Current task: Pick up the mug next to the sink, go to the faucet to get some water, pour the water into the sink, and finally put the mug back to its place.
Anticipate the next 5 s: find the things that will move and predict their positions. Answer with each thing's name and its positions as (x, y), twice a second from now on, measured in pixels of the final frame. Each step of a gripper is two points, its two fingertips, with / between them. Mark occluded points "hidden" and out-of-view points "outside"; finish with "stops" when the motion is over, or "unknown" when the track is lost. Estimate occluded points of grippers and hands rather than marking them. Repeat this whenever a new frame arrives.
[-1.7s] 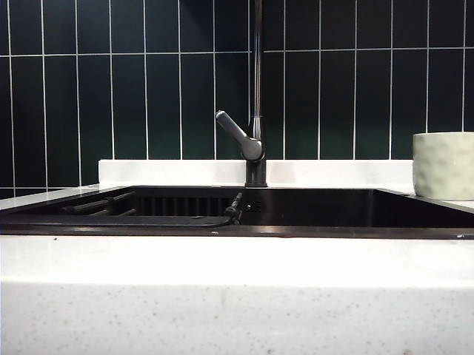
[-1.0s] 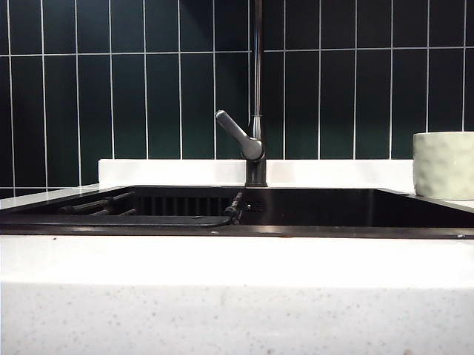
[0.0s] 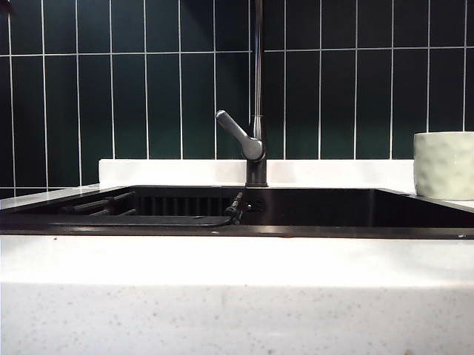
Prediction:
robot's left gripper: (13, 14)/(15, 13) (43, 76)/(56, 73) (62, 99)/(81, 94) (101, 85)/(117, 83) (120, 107)/(136, 105) (121, 115)/(137, 112) (121, 115)/(137, 112) (129, 118)/(144, 114) (136, 127)/(150, 122) (141, 126)/(155, 120) (142, 129)/(155, 123)

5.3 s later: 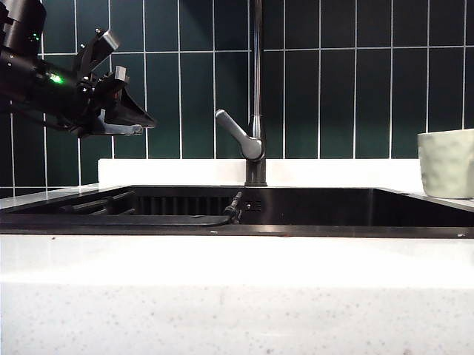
pale green mug: (451, 163) (445, 134) (363, 74) (292, 71) (276, 56) (271, 38) (268, 33) (267, 35) (267, 38) (268, 40) (268, 42)
robot's left gripper: (142, 130)/(155, 124) (151, 106)/(162, 99) (172, 105)/(182, 99) (192, 126)/(206, 119) (205, 108)/(218, 102) (215, 110)/(226, 104) (232, 116)/(240, 109) (234, 119)/(243, 114) (227, 122)/(239, 118) stops
robot's right gripper: outside outside (391, 75)/(393, 76) (319, 61)/(321, 62) (303, 50)/(306, 50) (300, 26)/(303, 26) (296, 25)/(298, 26) (296, 27)/(298, 28) (296, 31)/(298, 32) stops

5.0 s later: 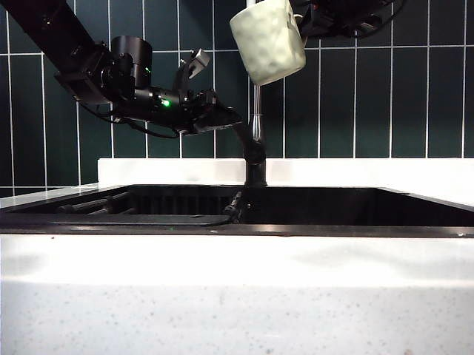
pale green mug: (268, 41) (270, 43) (288, 47) (329, 62) (360, 137) (367, 135) (365, 128) (375, 122) (439, 131) (466, 157) (466, 165)
robot's left gripper: (226, 122)/(238, 119) (213, 109)/(225, 107) (211, 64)/(212, 64) (176, 77)/(176, 77) (120, 66)/(121, 65) (105, 52)/(106, 51) (97, 49)/(98, 48) (80, 77)/(81, 76) (47, 76)/(48, 75) (41, 86)/(42, 85) (41, 87)/(42, 86)
robot's right gripper: (296, 34)/(298, 34) (296, 35)/(298, 35) (317, 30)/(319, 30) (345, 43)/(347, 43) (355, 111)/(356, 109) (335, 94)/(335, 92) (355, 91)/(357, 89) (386, 91)/(388, 91) outside outside outside

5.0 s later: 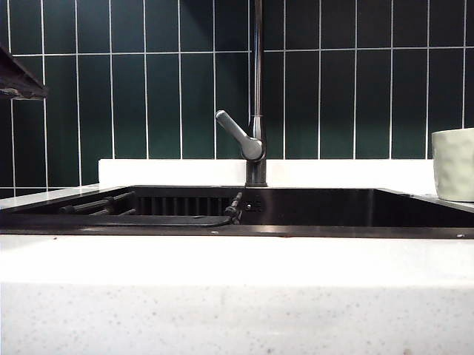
robot's left gripper: (41, 87)/(42, 86) (45, 85)/(46, 84) (41, 57)/(42, 56) (5, 55)/(7, 54) outside outside outside outside outside outside outside

